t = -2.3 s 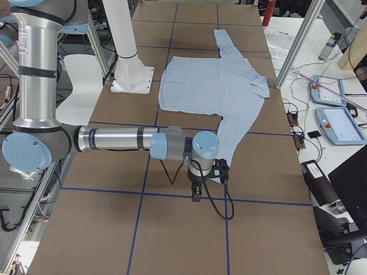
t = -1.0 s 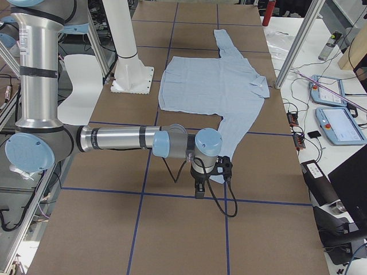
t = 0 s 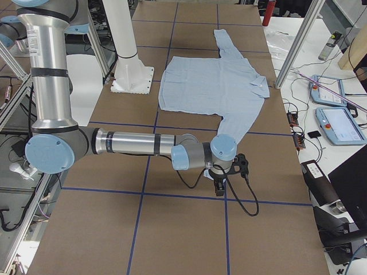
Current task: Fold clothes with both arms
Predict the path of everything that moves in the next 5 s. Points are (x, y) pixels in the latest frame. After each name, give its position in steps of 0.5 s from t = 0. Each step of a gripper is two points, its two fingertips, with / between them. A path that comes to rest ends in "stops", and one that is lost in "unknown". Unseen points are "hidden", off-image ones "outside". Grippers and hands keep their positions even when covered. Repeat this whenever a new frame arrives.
robot's right gripper: (214, 172)/(217, 191) (214, 169)/(216, 186) (211, 167)/(213, 183) (209, 165)/(212, 180) (208, 165)/(211, 179) (207, 169)/(210, 182) (208, 171)/(209, 182) (209, 173)/(210, 178) (210, 173)/(211, 178) stops

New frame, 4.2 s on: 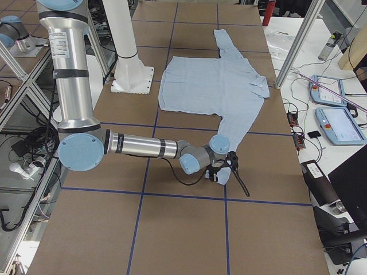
light blue long-sleeved shirt: (217, 92) (217, 92) (217, 92) (217, 91) (216, 89) (214, 85) stops
robot's right gripper: (210, 173)/(211, 178) (210, 174)/(211, 177) (213, 172)/(213, 172) (219, 152)/(219, 153) (229, 111)/(229, 111) (233, 70)/(233, 70) (231, 66)/(231, 66) (229, 66)/(229, 66) (227, 64)/(227, 64) (223, 60)/(226, 65) (222, 54)/(226, 63)

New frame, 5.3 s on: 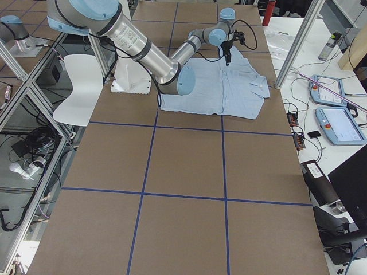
robot's left gripper: outside/(214, 4) (209, 15)/(212, 19) (209, 24)/(212, 28) (213, 26)/(215, 30) (214, 27)/(216, 31) (214, 28)/(216, 31) (214, 29)/(216, 32) (214, 30)/(215, 31) (215, 31)/(215, 31) (217, 30)/(217, 31) (230, 30)/(230, 30)
robot's right gripper: (225, 57)/(227, 66) (227, 70)/(231, 80) (226, 81)/(231, 92) (224, 84)/(230, 95) (224, 85)/(229, 95) (224, 85)/(229, 96) (224, 85)/(229, 96) (224, 85)/(229, 96) (224, 86)/(229, 96) (222, 88)/(227, 98) (219, 92)/(224, 102)

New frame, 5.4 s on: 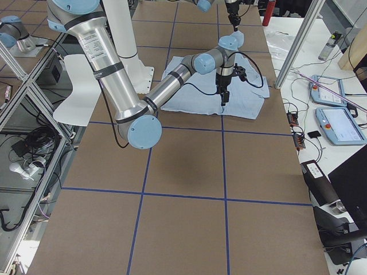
robot's left gripper: (235, 31)/(235, 31) (231, 41)/(231, 41) (224, 60)/(224, 60) (215, 79)/(215, 79) (203, 92)/(204, 93) (202, 79)/(206, 81) (199, 62)/(202, 65) (193, 46)/(194, 50) stops
robot's right gripper: (218, 95)/(223, 105) (218, 97)/(223, 108) (218, 98)/(223, 109) (218, 99)/(222, 110) (217, 98)/(221, 109) (212, 96)/(215, 108) (194, 93)/(195, 105) (173, 99)/(173, 109) (163, 103)/(162, 114) (161, 106)/(161, 114) (161, 109)/(161, 113)

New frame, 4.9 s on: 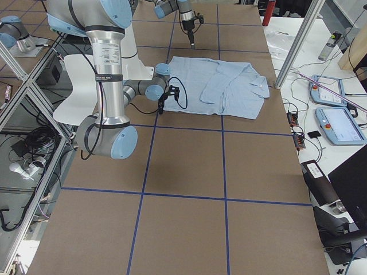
robot's left gripper: (192, 45)/(193, 49) (192, 45)/(193, 49) (192, 45)/(193, 50) (185, 48)/(187, 53) (173, 53)/(175, 59) (171, 55)/(173, 60) (172, 57)/(173, 61) (174, 58)/(175, 60) (174, 59)/(175, 60) (176, 58)/(176, 58) (183, 52)/(183, 52)
robot's right gripper: (161, 108)/(161, 114) (161, 110)/(161, 111) (161, 109)/(161, 109) (162, 106)/(162, 106) (162, 105)/(162, 105) (162, 105)/(162, 105) (162, 105)/(162, 105) (162, 105)/(162, 105) (163, 105)/(163, 105) (164, 105)/(164, 105) (173, 101)/(173, 101)

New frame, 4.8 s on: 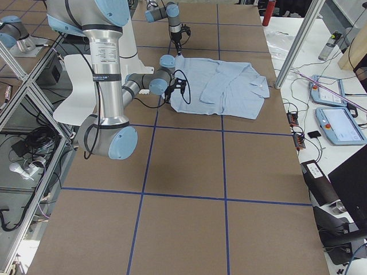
light blue long-sleeved shirt: (216, 88) (219, 87) (222, 87) (225, 87) (229, 86) (233, 86) (234, 87) stops
robot's left gripper: (179, 56)/(179, 56) (188, 49)/(188, 49) (191, 47)/(191, 47) (200, 45)/(200, 45) (219, 45)/(219, 46) (235, 47)/(235, 47) (240, 52)/(241, 52) (243, 55)/(243, 55) stops
robot's right gripper: (168, 103)/(168, 103) (178, 98)/(178, 98) (181, 93)/(181, 93) (191, 92)/(191, 92) (214, 95)/(214, 95) (234, 97)/(234, 97) (245, 102)/(245, 102) (248, 106)/(248, 106) (248, 107)/(248, 107) (250, 106)/(250, 106) (251, 107)/(251, 107)

